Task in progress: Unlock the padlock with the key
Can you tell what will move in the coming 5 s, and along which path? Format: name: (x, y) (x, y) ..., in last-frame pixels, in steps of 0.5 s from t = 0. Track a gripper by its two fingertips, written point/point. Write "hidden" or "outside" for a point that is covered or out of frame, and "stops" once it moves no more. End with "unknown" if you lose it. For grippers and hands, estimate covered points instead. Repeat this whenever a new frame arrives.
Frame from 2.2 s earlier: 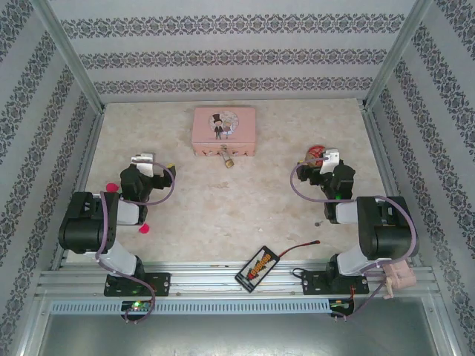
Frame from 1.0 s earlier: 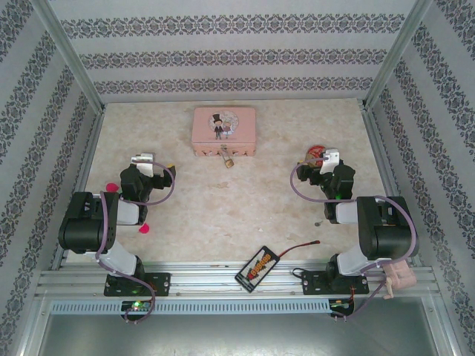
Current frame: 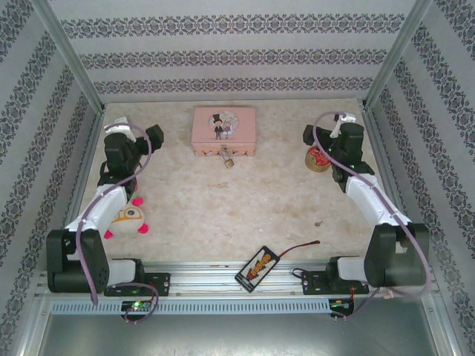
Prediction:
pink tin box with cartoon couple: (224, 131) (224, 131) (224, 131) (222, 135) (220, 158) (217, 167) (215, 165) (215, 165) stops
brass padlock: (229, 162) (229, 162) (229, 163) (230, 164) (235, 183) (234, 197) (231, 197) (231, 196) stops
robot's left gripper: (132, 135)/(156, 127) (176, 131)/(198, 124) (186, 136)/(202, 131) (190, 140)/(201, 137) (189, 168)/(199, 164) (187, 186)/(198, 181) (186, 181)/(199, 176) (184, 177)/(197, 171) (180, 172)/(192, 166) (179, 164)/(190, 158) (175, 160)/(190, 151)
robot's right gripper: (310, 128)/(335, 134) (263, 125)/(284, 132) (248, 127)/(261, 132) (242, 130)/(253, 133) (242, 149)/(252, 151) (239, 163)/(251, 165) (231, 153)/(248, 154) (251, 143)/(272, 145) (298, 179)/(315, 183) (314, 213)/(325, 218) (312, 221)/(321, 227)

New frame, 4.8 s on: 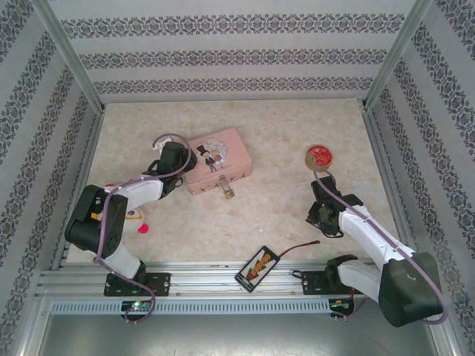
small silver key: hidden hidden hidden hidden hidden hidden (258, 167) (248, 170) (242, 171) stops
robot's left gripper: (177, 161)/(189, 155) (166, 152)/(187, 140) (162, 158)/(184, 146) (163, 158)/(184, 146) (163, 158)/(184, 146) (159, 154)/(181, 143) (182, 145)/(200, 140) (221, 158)/(232, 161) (237, 166)/(243, 169) (241, 169)/(243, 170) (243, 165)/(245, 166)
robot's right gripper: (313, 220)/(322, 225) (311, 220)/(319, 227) (311, 220)/(319, 226) (316, 222)/(318, 224) (317, 220)/(317, 221) (288, 192)/(288, 192) (262, 173)/(262, 173) (247, 175)/(247, 175) (243, 175)/(244, 175) stops

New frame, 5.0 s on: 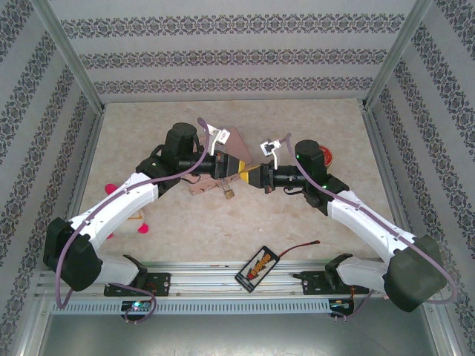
robot's left gripper: (243, 165)/(245, 166) (241, 164)/(246, 166) (243, 166)/(243, 166) (227, 155)/(227, 155) (220, 157)/(220, 157) (219, 157)/(219, 157) (219, 158)/(219, 158) (220, 158)/(220, 158) (220, 158)/(220, 158) (199, 154)/(214, 146) (206, 145)/(223, 150)
robot's right gripper: (241, 176)/(241, 175) (241, 175)/(241, 175) (242, 175)/(242, 175) (245, 173)/(254, 167) (233, 173)/(244, 162) (223, 176)/(233, 163) (219, 170)/(227, 161) (219, 168)/(224, 162) (221, 165)/(222, 165) (230, 163)/(230, 162) (245, 159)/(245, 158)

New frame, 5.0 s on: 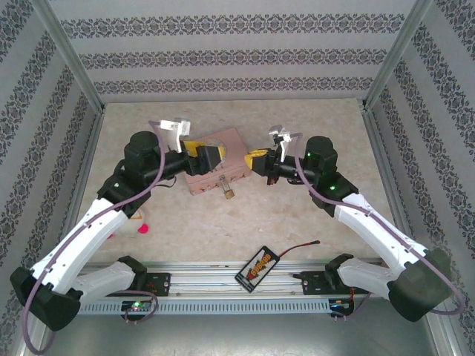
small silver key: hidden (239, 157) (239, 156) (240, 156) (240, 155) (234, 151) (235, 151) (235, 150) stops
robot's left gripper: (205, 145)/(222, 149) (227, 144)/(234, 152) (234, 146)/(237, 151) (237, 147)/(239, 150) (239, 148)/(239, 148) (232, 144)/(232, 144) (233, 143)/(233, 143) (233, 143)/(233, 143) (233, 142)/(233, 142) stops
robot's right gripper: (245, 158)/(245, 158) (239, 164)/(239, 164) (238, 163)/(238, 163) (237, 162)/(237, 162) (237, 162)/(237, 162) (244, 157)/(246, 152) (241, 151)/(242, 150) (235, 149)/(236, 148) stops

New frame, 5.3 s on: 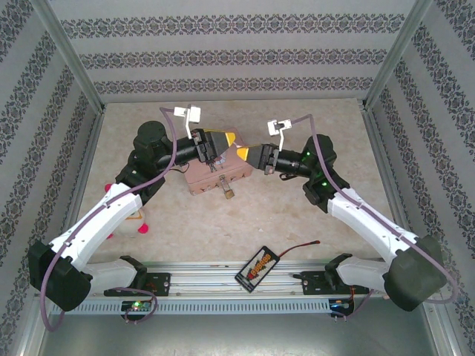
small silver key: (237, 146) (257, 160) (263, 190) (267, 191) (270, 192) (269, 191) (269, 191) (267, 197) (257, 200) (255, 200) (252, 199)
robot's left gripper: (227, 133)/(234, 136) (210, 148)/(231, 144) (208, 187)/(234, 181) (209, 192)/(231, 186) (214, 193)/(232, 188) (218, 193)/(232, 189) (221, 192)/(229, 191) (226, 192)/(233, 191) (238, 191)/(244, 188) stops
robot's right gripper: (238, 151)/(238, 151) (257, 166)/(258, 166) (265, 195)/(265, 195) (271, 196)/(271, 196) (272, 197)/(272, 197) (271, 196)/(271, 196) (270, 196)/(271, 196) (269, 202)/(269, 202) (258, 205)/(258, 205) (257, 205)/(257, 205) (252, 205)/(252, 206)

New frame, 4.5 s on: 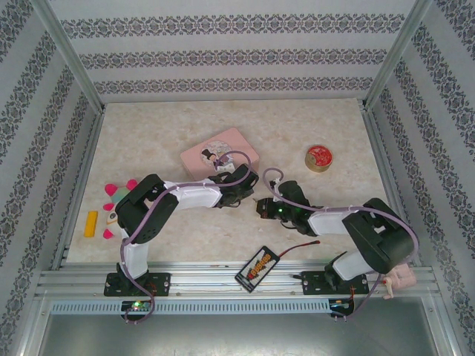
small silver key: (255, 200) (252, 199) (249, 198) (248, 197) (247, 195) stops
robot's right gripper: (257, 206)/(257, 206) (252, 205)/(252, 205) (248, 202)/(248, 202) (247, 200)/(248, 200) (247, 198)/(247, 198) (247, 198)/(247, 198) (248, 199)/(248, 199) (248, 199)/(248, 199) (247, 198)/(247, 198) (246, 197)/(246, 197) (245, 195)/(247, 195)

